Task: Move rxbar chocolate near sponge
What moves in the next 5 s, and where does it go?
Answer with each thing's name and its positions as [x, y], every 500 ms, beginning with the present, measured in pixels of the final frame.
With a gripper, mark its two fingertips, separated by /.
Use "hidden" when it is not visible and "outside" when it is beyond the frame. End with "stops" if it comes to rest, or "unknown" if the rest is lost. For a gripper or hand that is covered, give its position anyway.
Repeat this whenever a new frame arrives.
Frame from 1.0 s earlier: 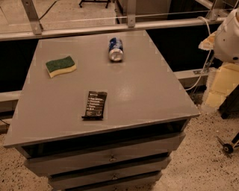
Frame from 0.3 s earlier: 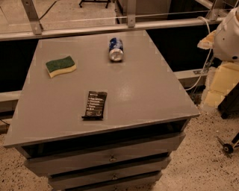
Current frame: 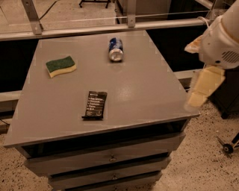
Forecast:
black rxbar chocolate bar: [95, 106] [95, 106] [95, 106] [95, 106] [95, 105] [97, 101] [106, 91] [100, 89] stops
robot gripper: [190, 109]/[186, 49] [141, 109]/[145, 59] [112, 113]/[119, 67] [102, 120]/[111, 75] [98, 119]/[105, 83] [98, 112]/[103, 88] [106, 100]/[111, 82] [120, 85]/[121, 82] [122, 84]/[122, 80] [118, 90]/[123, 81] [104, 102]/[122, 75]

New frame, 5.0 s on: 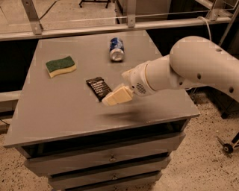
black rxbar chocolate bar: [100, 89] [100, 89] [100, 89] [100, 89] [99, 89] [97, 77] [91, 67] [84, 72] [81, 74] [77, 74] [76, 74]
green and yellow sponge: [61, 66] [61, 66] [61, 66] [61, 66] [61, 66] [61, 66] [61, 66] [61, 66] [60, 66] [57, 66] [56, 66]
robot gripper: [104, 102]/[122, 75] [97, 105]/[122, 72] [90, 101]/[115, 72] [91, 96]/[105, 79] [94, 91]/[101, 82] [94, 79]/[100, 70] [89, 69]/[94, 60] [83, 73]/[88, 65] [78, 75]/[84, 68] [74, 75]/[80, 67] [69, 82]/[85, 63]

